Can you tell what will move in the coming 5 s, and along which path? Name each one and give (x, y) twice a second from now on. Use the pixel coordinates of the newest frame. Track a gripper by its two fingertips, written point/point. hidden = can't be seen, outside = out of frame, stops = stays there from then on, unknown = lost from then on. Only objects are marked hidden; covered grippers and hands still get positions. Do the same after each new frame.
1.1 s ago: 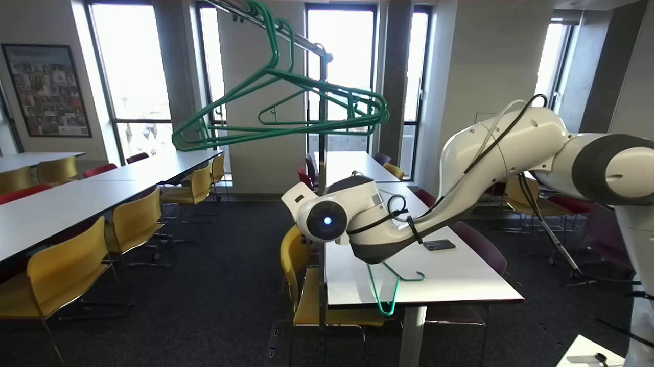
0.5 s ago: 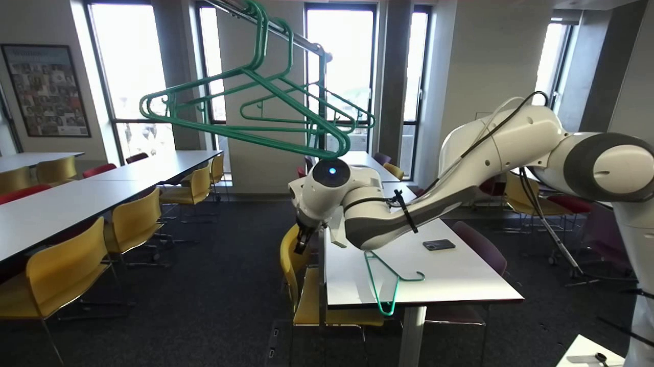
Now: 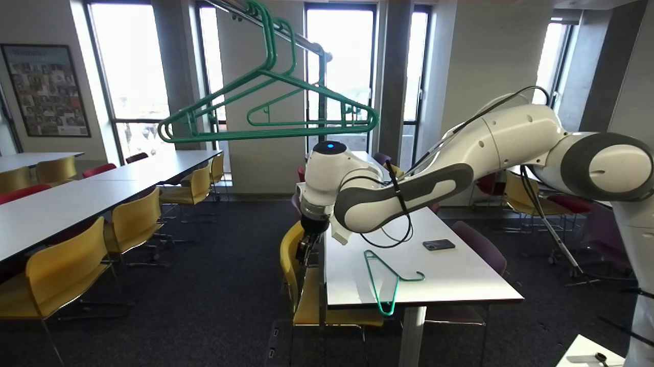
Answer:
green plastic hanger: (267, 93) (245, 90) (252, 91) (260, 92) (253, 92) (263, 92) (259, 92) (258, 90) (261, 87) (256, 86) (236, 83)
green plastic hanger: (270, 92) (252, 90) (261, 91) (267, 92) (260, 92) (267, 92) (265, 92) (265, 91) (266, 89) (261, 88) (245, 87)
gripper: (315, 242)/(302, 263) (315, 242)/(303, 263) (315, 273)/(303, 294) (302, 323)/(299, 353) (278, 314)/(283, 353) (271, 273)/(276, 308) (255, 247)/(257, 277) (245, 235)/(245, 262) (253, 197)/(248, 219) (267, 182)/(261, 199) (276, 181)/(269, 193)

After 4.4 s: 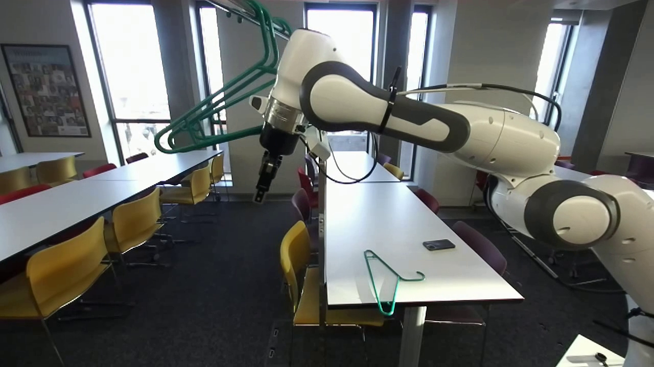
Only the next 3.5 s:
green plastic hanger: (260, 87) (240, 84) (220, 81) (209, 79) (233, 84) (257, 88) (270, 90) (270, 90)
green plastic hanger: (265, 89) (249, 87) (233, 85) (224, 84) (244, 87) (264, 90) (277, 93) (277, 93)
gripper: (264, 182)/(259, 201) (274, 182)/(267, 194) (271, 193)/(267, 204) (259, 214)/(260, 230) (258, 206)/(261, 229) (265, 202)/(274, 231) (306, 283)/(319, 311) (337, 330)/(352, 355)

